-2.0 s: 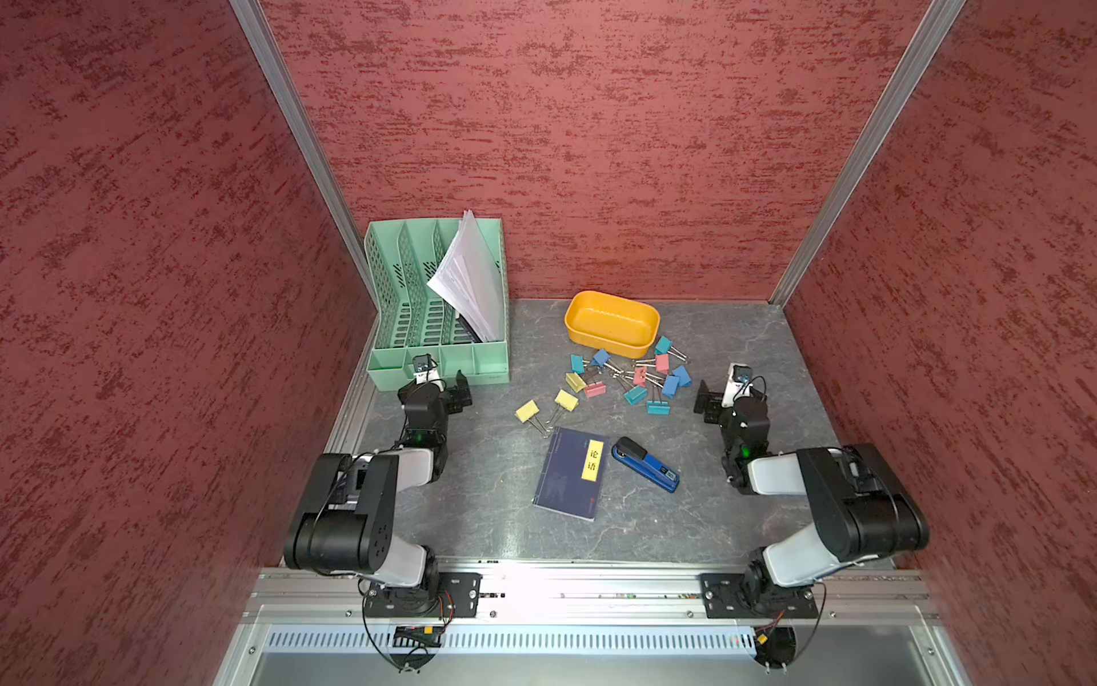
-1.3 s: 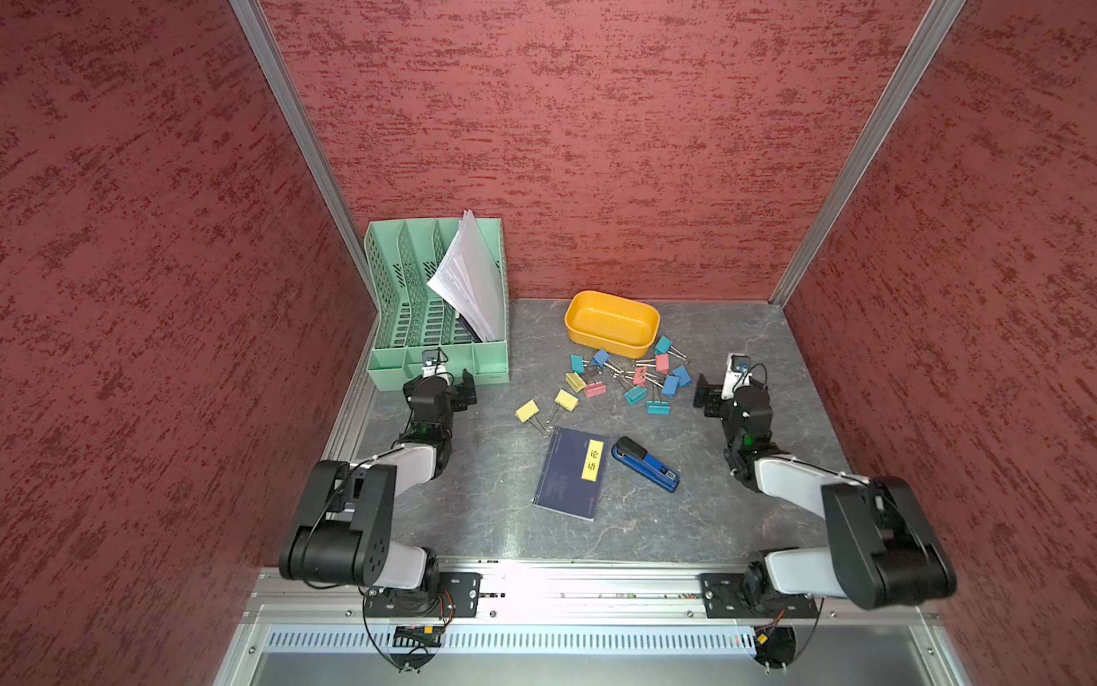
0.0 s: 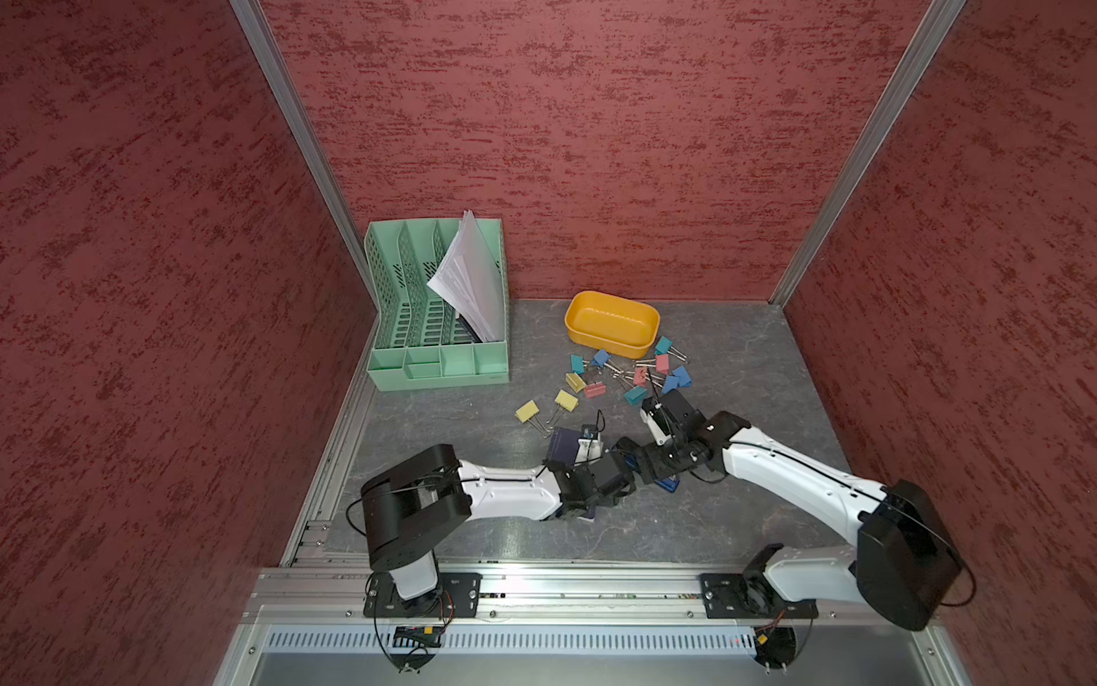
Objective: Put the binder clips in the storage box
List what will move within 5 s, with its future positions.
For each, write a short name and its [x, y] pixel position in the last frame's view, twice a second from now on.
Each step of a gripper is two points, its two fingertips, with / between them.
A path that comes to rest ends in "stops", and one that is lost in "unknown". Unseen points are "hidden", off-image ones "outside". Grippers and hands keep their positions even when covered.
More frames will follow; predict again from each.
dark blue notebook: [573, 472] [573, 472] [564, 474] [536, 477] [484, 481] [457, 483] [439, 482] stops
blue and black stapler: [644, 463] [644, 463] [648, 462] [669, 456] [714, 444] [744, 442] stops
robot's left gripper: [582, 477]/[612, 480] [577, 473]/[609, 476] [572, 478]/[598, 483] [529, 480]/[555, 482] [489, 482]/[515, 478] [456, 474]/[480, 469] [457, 442]/[495, 435] [528, 388]/[568, 387] [536, 319]/[572, 317] [548, 322]/[582, 324] [557, 321]/[575, 323]
robot's right gripper: [637, 469]/[674, 455] [631, 472]/[664, 458] [631, 465]/[659, 454] [661, 453]/[680, 449] [715, 429]/[735, 432] [748, 426]/[775, 434] [728, 392]/[770, 406] [662, 379]/[701, 383] [638, 326]/[671, 334] [640, 328]/[668, 334] [644, 329]/[657, 331]

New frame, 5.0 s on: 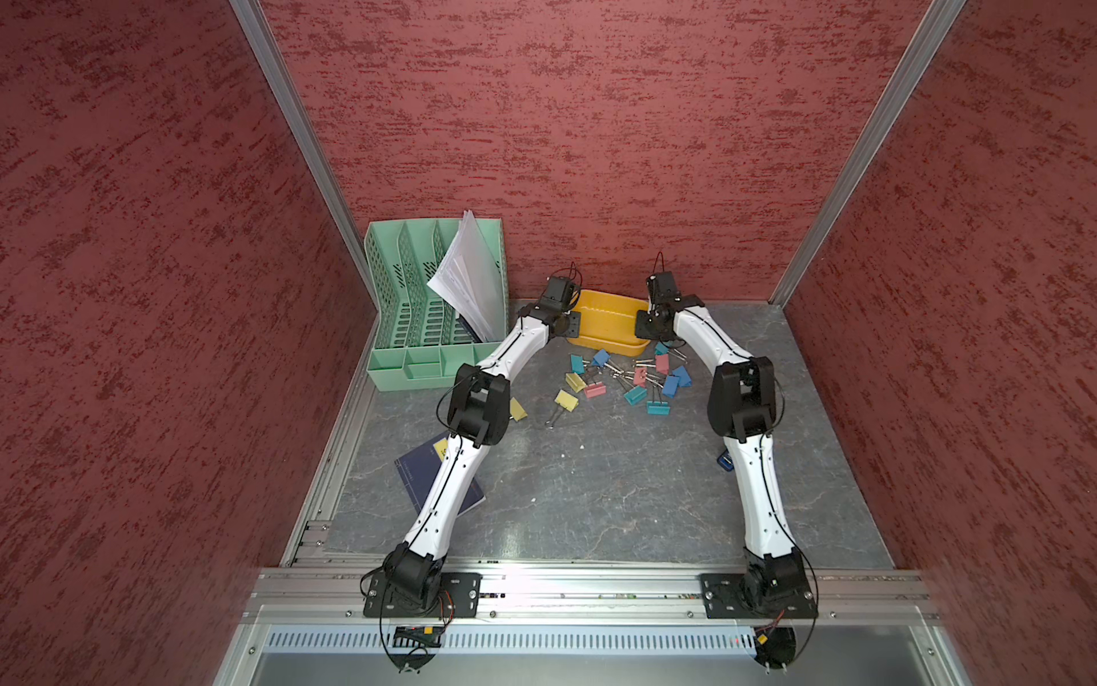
yellow storage box: [609, 321] [607, 322] [605, 322] [613, 324] [616, 324] [619, 326] [619, 327] [622, 330] [628, 362] [624, 468] [617, 508]
robot's left gripper: [557, 321]/[575, 323] [556, 323]/[567, 325] [550, 310]/[581, 313] [547, 321]/[577, 324] [555, 321]/[576, 324] [563, 314]/[581, 317] [575, 323]/[580, 324] [574, 326]/[576, 326] [575, 369]/[578, 370] [563, 483]/[566, 483] [531, 494]/[570, 498]
robot's right gripper: [644, 329]/[657, 331] [653, 317]/[655, 318] [639, 297]/[659, 299] [639, 326]/[657, 327] [647, 326]/[667, 326] [664, 324]/[685, 325] [660, 334]/[668, 335] [661, 334]/[664, 335] [679, 370]/[682, 371] [672, 471]/[680, 472] [658, 427]/[694, 431]

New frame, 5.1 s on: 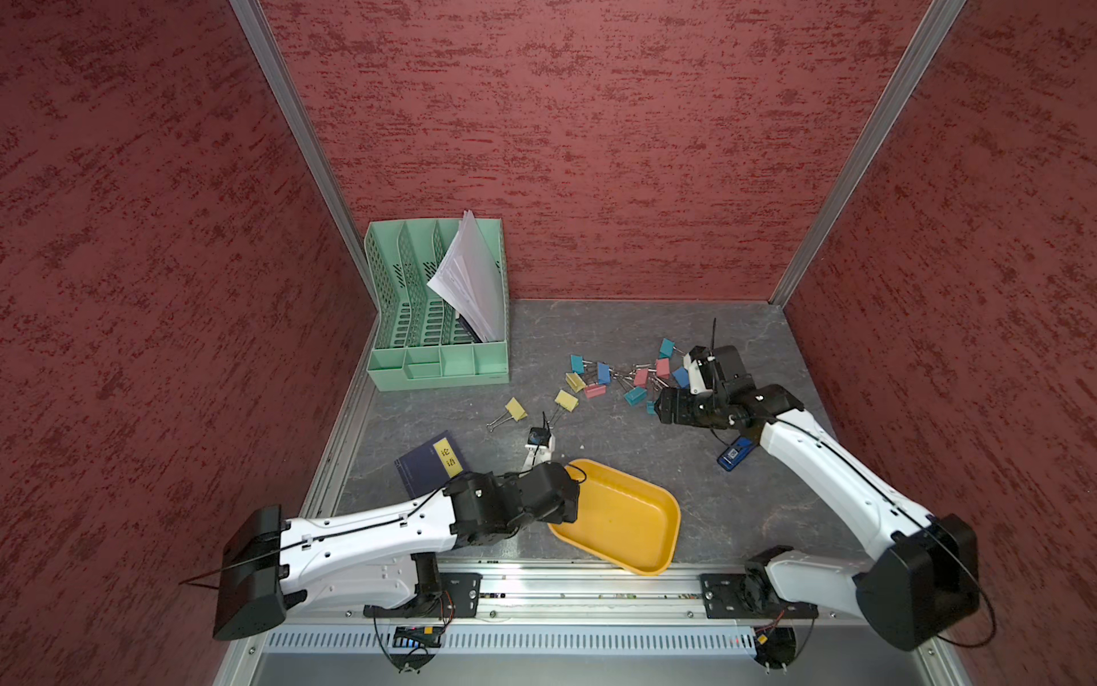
yellow storage box: [615, 516] [614, 516] [610, 511] [600, 499] [603, 500] [608, 502] [607, 502] [607, 504] [605, 504] [607, 501] [610, 494]
teal binder clip: [658, 406] hidden hidden hidden hidden hidden hidden hidden hidden hidden [627, 505]
robot's left gripper: [535, 483]/[577, 490] [538, 452]/[575, 466] [548, 450]/[579, 465] [531, 471]/[560, 476] [532, 506]/[562, 508] [545, 514]/[582, 516] [534, 496]/[575, 496] [527, 477]/[567, 480] [536, 479]/[575, 484] [540, 479]/[578, 484] [545, 481]/[583, 485]
robot's right gripper: [657, 407]/[693, 411] [647, 416]/[683, 421] [643, 415]/[678, 419] [642, 413]/[675, 417] [646, 411]/[673, 413] [649, 408]/[670, 410] [652, 406]/[673, 407] [622, 435]/[645, 430] [615, 516]/[638, 508] [612, 509]/[644, 500] [600, 478]/[630, 467]

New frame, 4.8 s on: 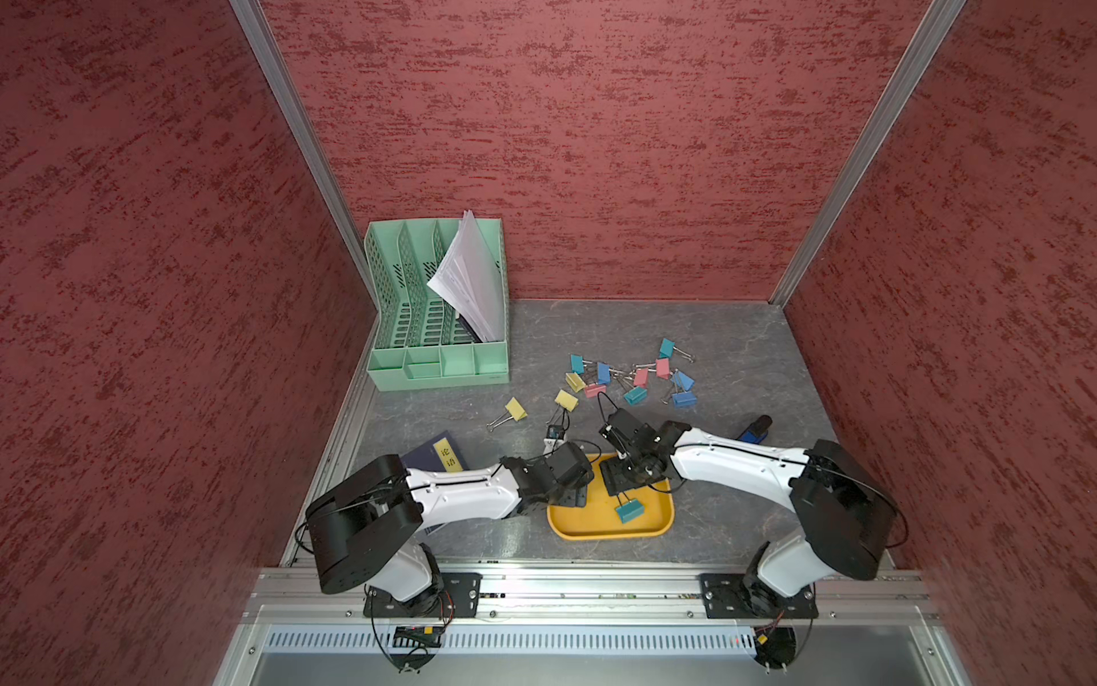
blue binder clip: [684, 398] hidden hidden hidden hidden hidden [646, 487] hidden [639, 494] stops
robot's right gripper: [606, 484]/[637, 474] [623, 438]/[659, 432] [666, 403]/[704, 401] [671, 405]/[707, 402] [675, 403]/[696, 402] [671, 393]/[692, 392] [629, 492]/[651, 485] [628, 503]/[658, 495] [654, 409]/[682, 411] [660, 383]/[661, 383] [664, 391]/[665, 391]

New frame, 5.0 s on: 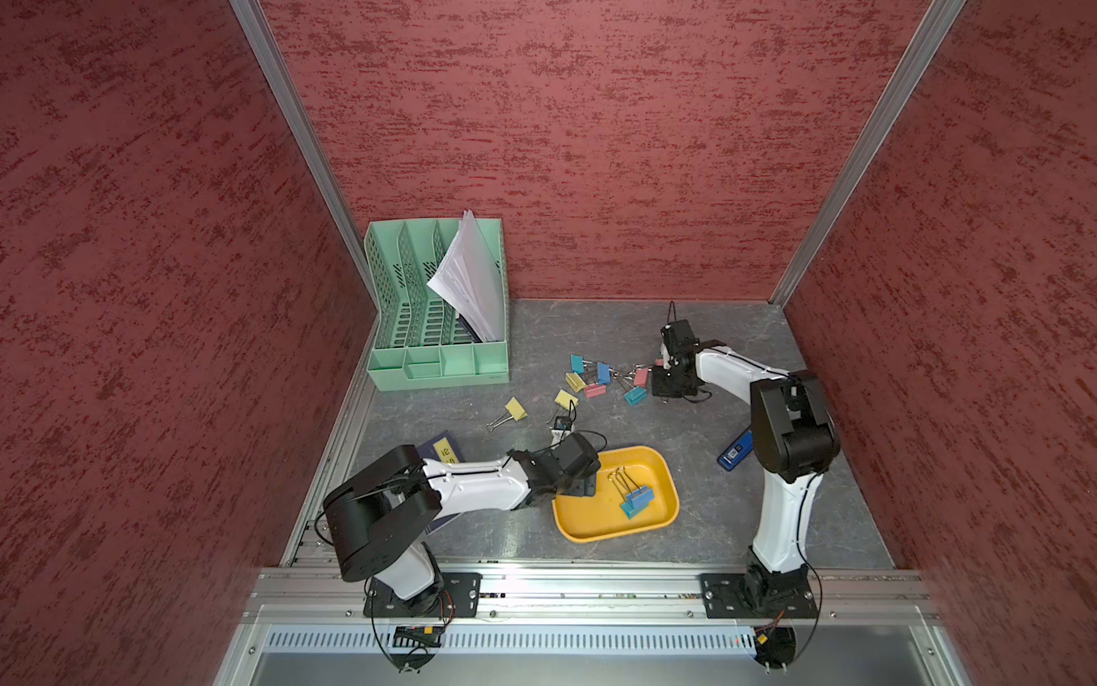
blue binder clip: hidden hidden [689, 388] [690, 388] [692, 388] [694, 388] [693, 388] [673, 410] [640, 448] [611, 482] [598, 496]
robot's left gripper: [553, 472]/[592, 475] [555, 470]/[593, 474] [555, 470]/[593, 473] [555, 470]/[593, 473] [555, 470]/[593, 474] [555, 470]/[593, 474] [555, 470]/[593, 474] [555, 470]/[593, 474] [546, 477]/[585, 480] [544, 485]/[583, 488] [535, 489]/[575, 492]
robot's right gripper: [664, 391]/[665, 391] [687, 405]/[700, 407] [672, 378]/[703, 379] [671, 387]/[701, 387] [680, 385]/[698, 385] [675, 384]/[707, 381] [677, 385]/[711, 382] [680, 382]/[699, 383] [630, 398]/[651, 393] [597, 475]/[619, 468] [582, 487]/[617, 479]

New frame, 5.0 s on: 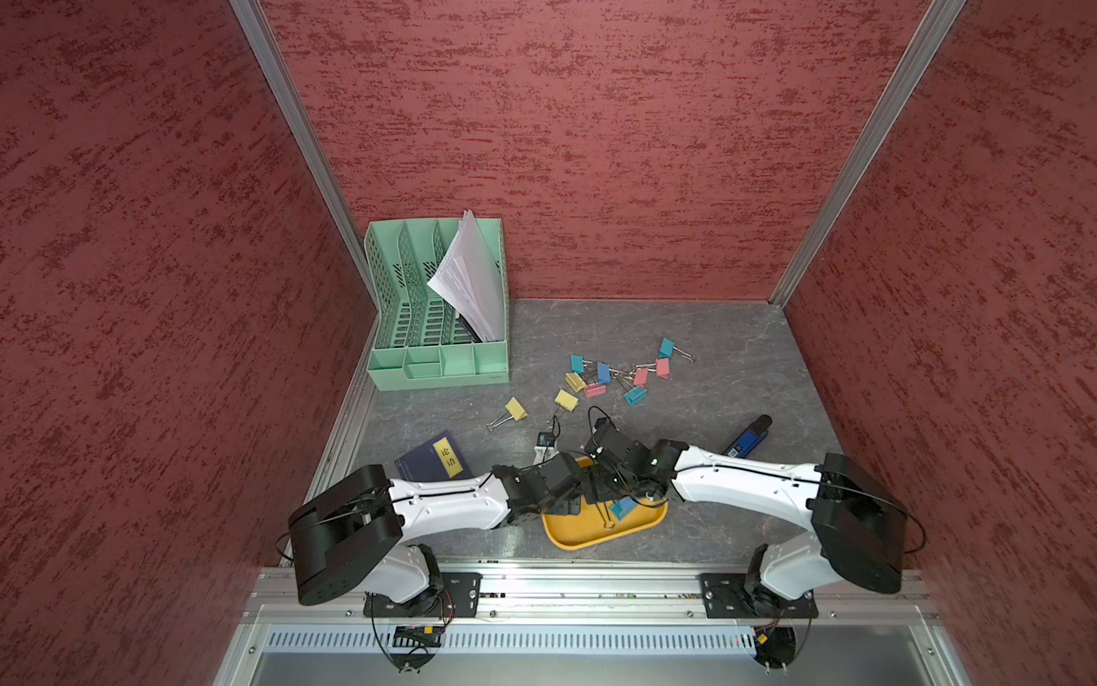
teal binder clip: [669, 348] [669, 348] [669, 348] [669, 348] [669, 358] [670, 362] [672, 365] [672, 365] [673, 368] [671, 360] [622, 449]
robot's right gripper: [582, 487]/[617, 479] [657, 366]/[673, 368] [682, 343]/[684, 344] [687, 348]/[690, 349] [686, 365]/[689, 366] [658, 380]/[682, 388] [657, 350]/[689, 351] [658, 364]/[689, 361] [665, 363]/[684, 361] [671, 338]/[693, 337] [596, 452]/[616, 445]

